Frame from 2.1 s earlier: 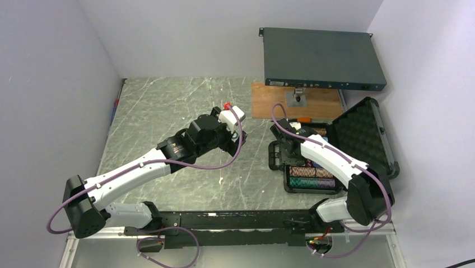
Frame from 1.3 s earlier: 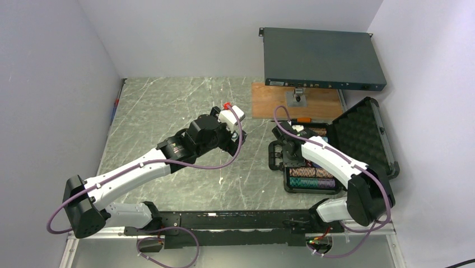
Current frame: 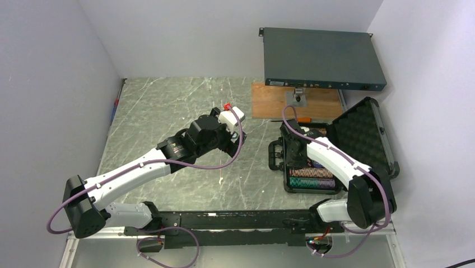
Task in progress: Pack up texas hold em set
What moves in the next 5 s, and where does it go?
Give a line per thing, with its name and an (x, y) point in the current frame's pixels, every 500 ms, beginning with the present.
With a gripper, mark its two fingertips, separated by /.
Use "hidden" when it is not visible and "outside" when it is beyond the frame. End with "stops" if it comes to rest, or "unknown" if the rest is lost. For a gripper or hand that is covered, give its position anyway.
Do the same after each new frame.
robot's left gripper: (226, 125)/(243, 141) (224, 123)/(242, 139) (216, 125)/(235, 134) (221, 126)/(236, 128) (227, 134)/(240, 136) (228, 133)/(237, 134) (228, 133)/(237, 134) (228, 133)/(237, 135) (230, 134)/(237, 135) (226, 133)/(233, 135) (232, 123)/(238, 127)
robot's right gripper: (292, 167)/(295, 168) (261, 149)/(281, 149) (270, 142)/(291, 145) (270, 148)/(291, 150) (268, 154)/(289, 154) (267, 155)/(288, 155) (267, 156)/(287, 156) (267, 157)/(287, 157) (267, 157)/(287, 157) (267, 155)/(288, 155) (268, 150)/(283, 155)

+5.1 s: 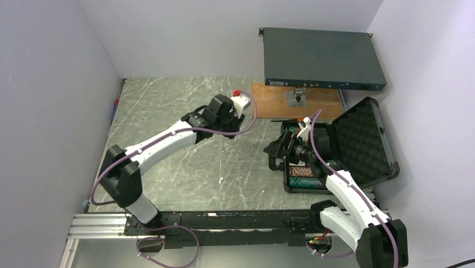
robot's left gripper: (232, 127)/(238, 131) (243, 138)/(247, 145) (245, 141)/(250, 148) (246, 146)/(250, 153) (241, 136)/(253, 154) (214, 115)/(234, 126) (212, 114)/(233, 124) stops
robot's right gripper: (265, 149)/(277, 154) (259, 137)/(265, 143) (254, 142)/(258, 146) (245, 148)/(247, 150) (256, 146)/(256, 146) (292, 137)/(292, 137) (291, 130)/(291, 130) (287, 126)/(290, 127) (292, 124)/(301, 125) (345, 110)/(361, 126) (367, 116)/(384, 127)

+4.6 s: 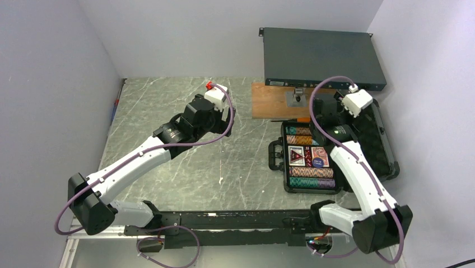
black poker case lid: (364, 140) (365, 140) (366, 141) (365, 141) (364, 140) (365, 140) (363, 140) (351, 140) (331, 145) (311, 154) (311, 155)
robot's left gripper: (212, 112)/(233, 121) (211, 113)/(232, 122) (211, 113)/(232, 122) (212, 114)/(233, 122) (211, 113)/(232, 122) (210, 113)/(231, 121) (209, 112)/(231, 120) (207, 111)/(229, 119) (199, 109)/(221, 116) (199, 111)/(221, 118) (203, 114)/(224, 121)
robot's right gripper: (348, 109)/(364, 125) (369, 118)/(387, 128) (380, 126)/(394, 132) (383, 126)/(398, 133) (367, 129)/(387, 136) (377, 129)/(390, 134) (380, 132)/(382, 132) (353, 129)/(355, 129) (305, 132)/(316, 131) (278, 142)/(299, 144) (299, 141)/(299, 141)

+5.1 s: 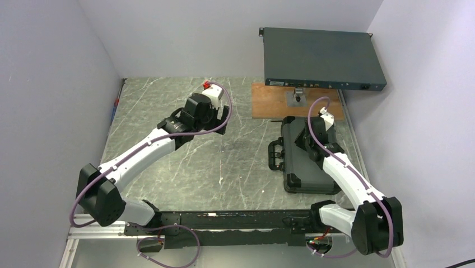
robot's left gripper: (206, 116)/(226, 123) (245, 139)/(255, 144) (264, 154)/(271, 153) (271, 152)/(274, 151) (277, 152)/(279, 151) (283, 150)/(286, 148) (277, 153)/(284, 150) (282, 151)/(287, 148) (282, 150)/(287, 147) (286, 151)/(290, 147) (281, 152)/(283, 151)

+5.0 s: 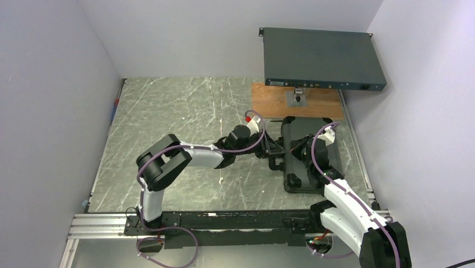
robot's left gripper: (282, 152)/(284, 151) (279, 149)/(279, 149) (277, 154)/(277, 154) (278, 153)/(278, 153) (275, 152)/(275, 152) (271, 153)/(271, 153) (275, 154)/(275, 154) (277, 157)/(277, 157) (278, 161)/(278, 161) (276, 160)/(276, 160) (277, 151)/(277, 151)

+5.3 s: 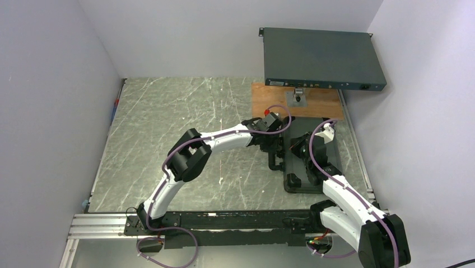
robot's left gripper: (277, 153)/(277, 153) (276, 154)/(276, 154) (276, 155)/(276, 155) (277, 155)/(277, 155) (278, 156)/(278, 156) (279, 157)/(279, 157) (277, 157)/(277, 157) (253, 139)/(253, 139) (184, 139)/(201, 142) (140, 143)/(161, 143) (125, 147)/(146, 144)
robot's right gripper: (291, 141)/(291, 141) (291, 141)/(291, 141) (291, 141)/(291, 141) (291, 141)/(291, 141) (291, 141)/(291, 141) (291, 140)/(291, 140) (291, 140)/(291, 140) (291, 144)/(291, 144) (287, 144)/(287, 144) (300, 127)/(315, 128) (310, 124)/(336, 127)

